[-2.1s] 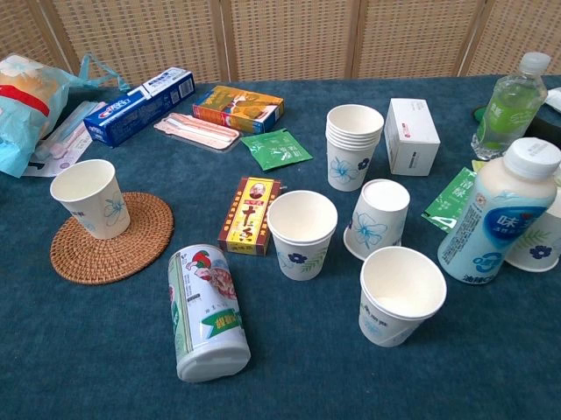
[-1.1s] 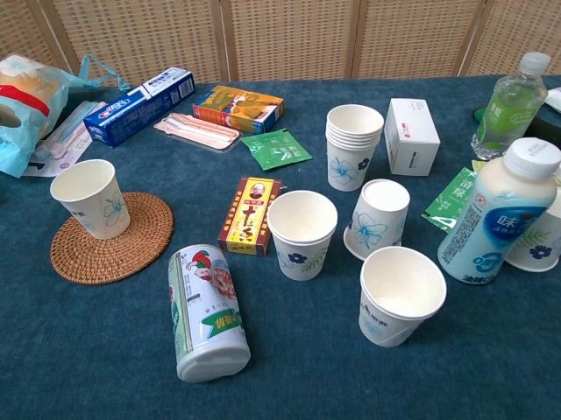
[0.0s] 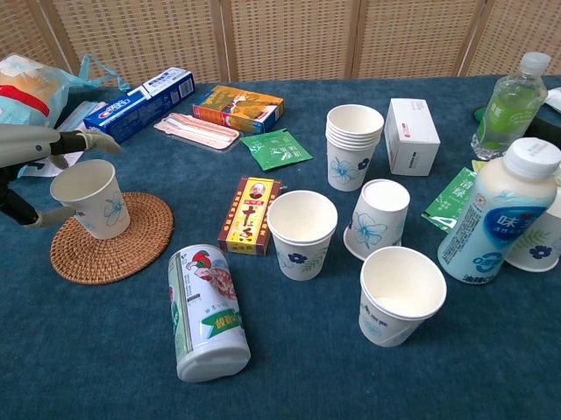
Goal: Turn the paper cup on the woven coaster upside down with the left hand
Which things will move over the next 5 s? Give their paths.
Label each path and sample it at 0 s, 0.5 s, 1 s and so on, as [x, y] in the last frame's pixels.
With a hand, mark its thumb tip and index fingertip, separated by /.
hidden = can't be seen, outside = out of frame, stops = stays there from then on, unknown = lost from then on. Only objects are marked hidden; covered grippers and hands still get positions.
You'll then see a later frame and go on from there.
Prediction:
white paper cup with flower print: [93, 199] [96, 199] [84, 166] [60, 167] [60, 193] [111, 203] stops
left five-fingered robot hand: [75, 211]/[119, 151] [93, 204]/[127, 170] [83, 171]/[123, 143] [57, 179]/[103, 161] [53, 205]/[98, 190] [72, 218]/[151, 184] [75, 209]/[149, 169] [61, 198]/[127, 149] [33, 212]/[89, 155] [32, 227]/[83, 169] [58, 228]/[101, 176]

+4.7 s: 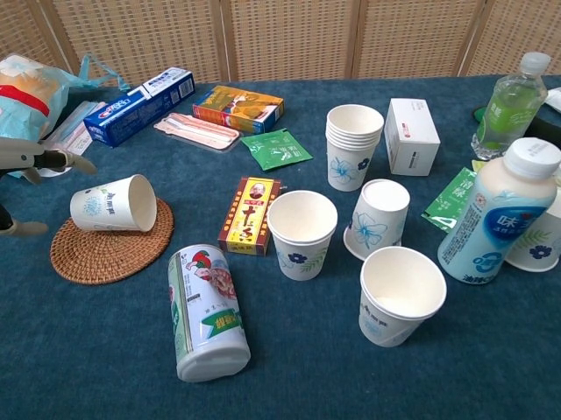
white paper cup with flower print: [115, 205] [115, 205] [114, 203] [107, 187] [80, 162] [46, 157] [62, 180] [74, 192] [89, 202] [99, 208] [99, 208]
left five-fingered robot hand: [47, 228]/[95, 171] [64, 227]/[105, 179] [76, 222]/[108, 182] [71, 201]/[100, 166] [40, 170]/[80, 140] [0, 156]/[55, 133] [15, 173]/[76, 157] [32, 182]/[92, 169] [29, 168]/[100, 143] [8, 131]/[83, 98] outside

